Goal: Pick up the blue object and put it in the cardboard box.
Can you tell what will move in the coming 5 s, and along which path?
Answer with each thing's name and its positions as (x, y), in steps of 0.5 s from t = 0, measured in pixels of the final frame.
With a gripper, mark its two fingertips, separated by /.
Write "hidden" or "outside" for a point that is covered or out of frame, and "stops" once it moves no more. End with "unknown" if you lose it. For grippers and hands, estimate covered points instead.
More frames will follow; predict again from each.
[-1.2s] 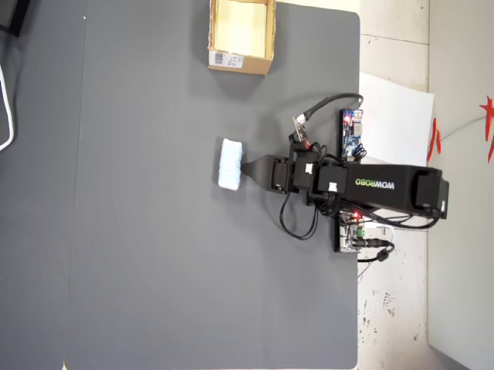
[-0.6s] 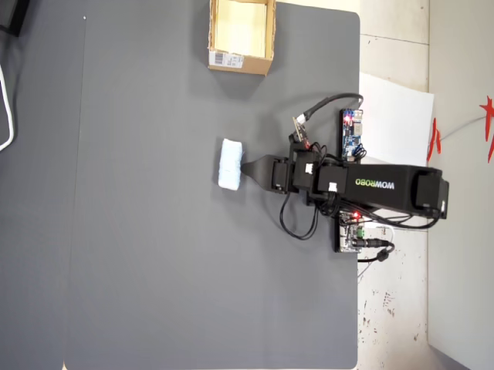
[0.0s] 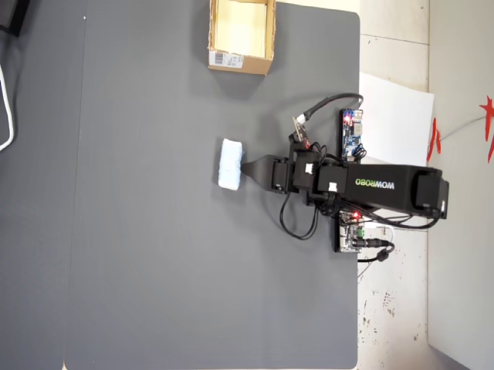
light blue block: (230, 164) (230, 164) (230, 164) (230, 164) (230, 164) (231, 163) (230, 158) (223, 132) (218, 61) (238, 27) (242, 12)
black robot gripper: (241, 168)/(243, 169) (241, 168)/(243, 169) (239, 167)/(244, 169) (231, 164)/(246, 167) (220, 161)/(246, 165) (217, 159)/(244, 163) (219, 154)/(240, 158) (214, 126)/(232, 134) (213, 45)/(225, 66) (232, 15)/(244, 35) (236, 13)/(245, 35)

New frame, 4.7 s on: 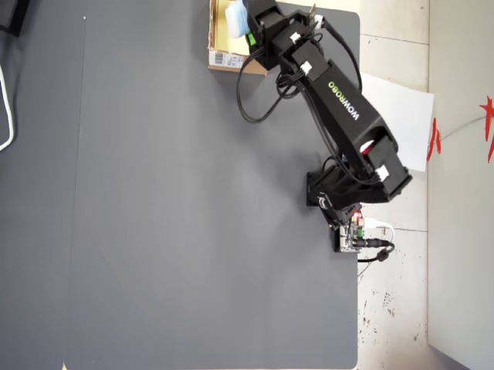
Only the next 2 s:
light blue block: (245, 13) (239, 11) (235, 8) stops
black robot gripper: (240, 3)/(252, 22) (233, 19)/(241, 44) (227, 50)/(233, 76) (229, 131)/(235, 143) (239, 166)/(242, 167)

